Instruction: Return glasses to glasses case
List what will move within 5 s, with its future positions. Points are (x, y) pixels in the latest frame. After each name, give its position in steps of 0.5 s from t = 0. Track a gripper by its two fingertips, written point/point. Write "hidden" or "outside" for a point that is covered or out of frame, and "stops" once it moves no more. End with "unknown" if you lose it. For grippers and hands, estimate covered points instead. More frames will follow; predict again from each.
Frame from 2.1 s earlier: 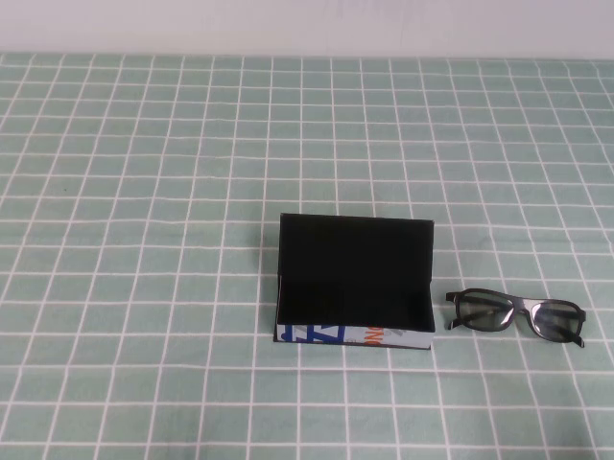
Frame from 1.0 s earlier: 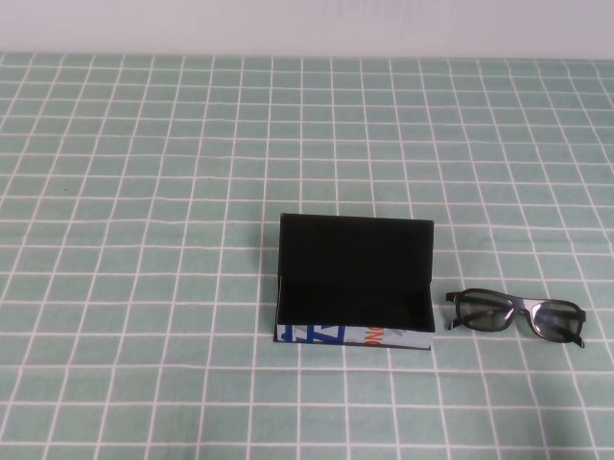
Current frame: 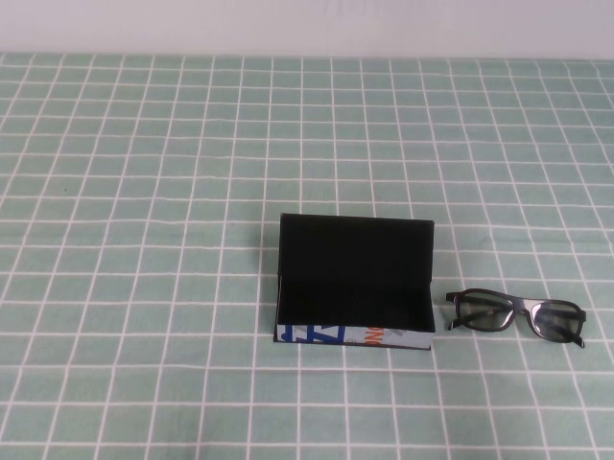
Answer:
black sunglasses: (516, 315) (516, 315) (516, 315) (516, 315) (516, 315) (516, 315) (517, 315) (518, 312) (519, 312) (519, 306) (464, 266)
robot's right gripper: outside outside outside outside (574, 240)/(575, 239) (521, 308)/(526, 271) (521, 323)/(524, 288) (522, 327)/(523, 305) (519, 317)/(519, 311) (519, 316)/(519, 311) (493, 251)/(494, 247)

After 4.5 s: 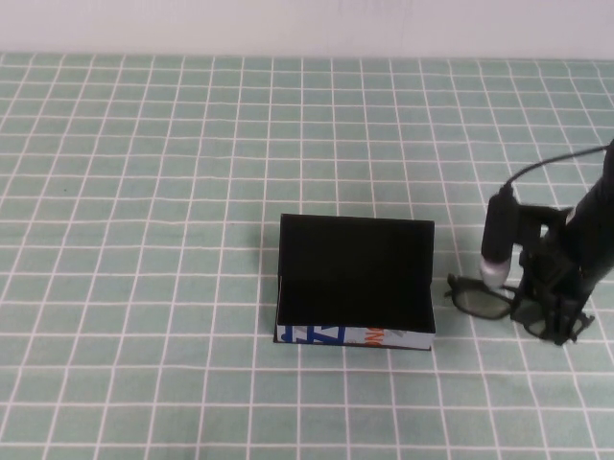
black sunglasses: (519, 306) (464, 266) (402, 261) (362, 296) (368, 307) (363, 310) (359, 312) (359, 312) (358, 313) (357, 311) (357, 302)
robot's right gripper: (519, 316)/(519, 311) (493, 251)/(494, 247) (388, 279)/(387, 274) (370, 302)/(369, 297) (373, 307)/(373, 302) (368, 309)/(368, 304) (367, 314)/(365, 292) (354, 298)/(354, 286) (352, 312)/(352, 312) (364, 300)/(364, 300) (364, 290)/(364, 289)

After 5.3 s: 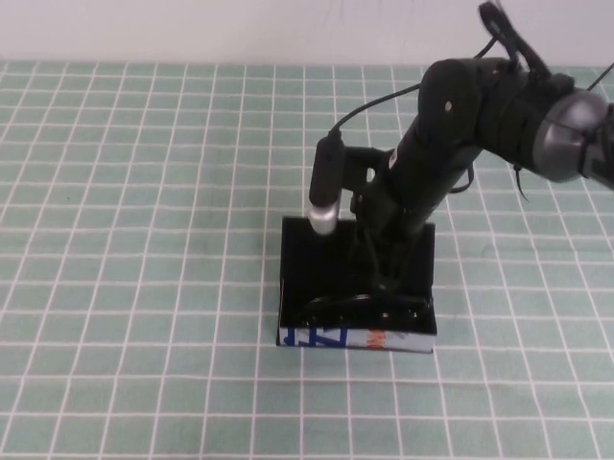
black sunglasses: (360, 311) (354, 305) (353, 304) (355, 304) (351, 288) (346, 269) (355, 263) (356, 286) (356, 287) (353, 298) (352, 304)
robot's right gripper: (356, 258)/(356, 258) (377, 317)/(375, 296) (394, 310)/(392, 292) (393, 310)/(393, 306) (398, 314)/(397, 313) (381, 286)/(381, 285) (384, 265)/(384, 264) (385, 304)/(385, 302) (385, 308)/(385, 306) (384, 292)/(385, 288) (383, 288)/(384, 285)

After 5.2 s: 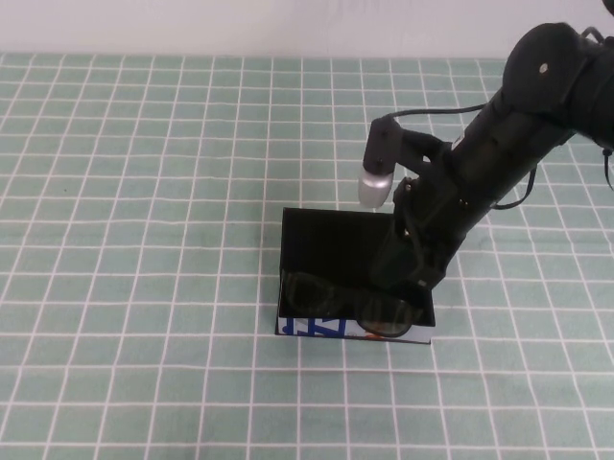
robot's left gripper: outside outside outside outside outside outside outside outside outside (91, 263)/(91, 263) (198, 264)/(198, 264)
robot's right gripper: (380, 279)/(380, 279) (391, 414)/(391, 414) (389, 393)/(389, 393) (370, 358)/(370, 358) (380, 326)/(380, 326) (378, 301)/(378, 301) (349, 208)/(349, 208) (426, 103)/(426, 103) (455, 30)/(455, 30) (476, 71)/(476, 71) (421, 140)/(421, 140)

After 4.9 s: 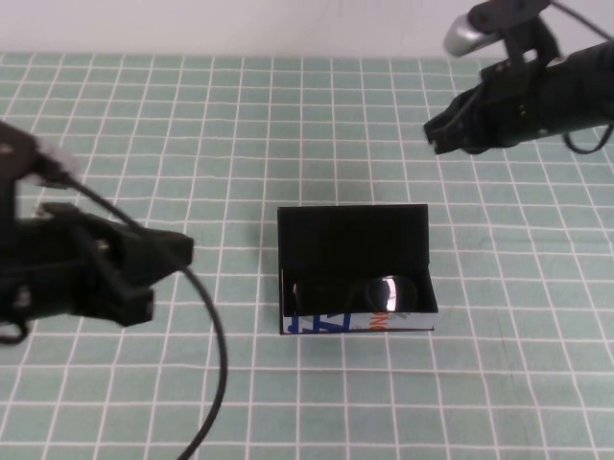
black sunglasses: (355, 296) (358, 302) (359, 305) (358, 306) (357, 309) (355, 306) (354, 302) (352, 296) hidden hidden hidden
black glasses case: (355, 269) (357, 275) (358, 278) (358, 279) (357, 283) (358, 282) (358, 281) (354, 287) (351, 292) stops
robot's left gripper: (186, 252)/(186, 252) (284, 313)/(284, 313) (349, 339)/(349, 340) (356, 336)/(356, 336) (347, 342)/(347, 342) (347, 332)/(347, 332) (348, 329)/(348, 329) (342, 326)/(342, 326) (339, 325)/(339, 325) (360, 294)/(361, 294) (260, 238)/(261, 238)
robot's right gripper: (430, 136)/(430, 136) (392, 151)/(392, 151) (378, 173)/(378, 173) (375, 190)/(375, 190) (373, 213)/(373, 213) (350, 192)/(350, 192) (365, 199)/(365, 199) (354, 225)/(354, 225) (334, 284)/(334, 284) (332, 284)/(332, 284) (348, 108)/(348, 108)

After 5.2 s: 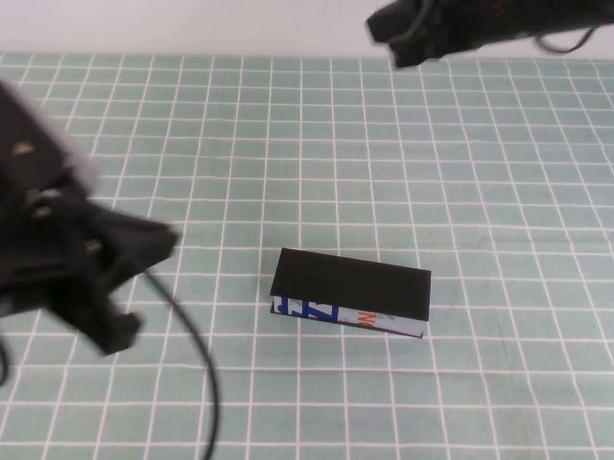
robot's left gripper: (165, 241)/(165, 241) (42, 301)/(43, 301) outside outside outside outside outside outside outside outside outside
robot's right gripper: (381, 27)/(381, 27) (558, 32)/(558, 32) outside outside (611, 264)/(611, 264) (602, 332)/(602, 332) (603, 329)/(603, 329) (603, 329)/(603, 329) (581, 360)/(581, 360) (557, 410)/(557, 410) outside

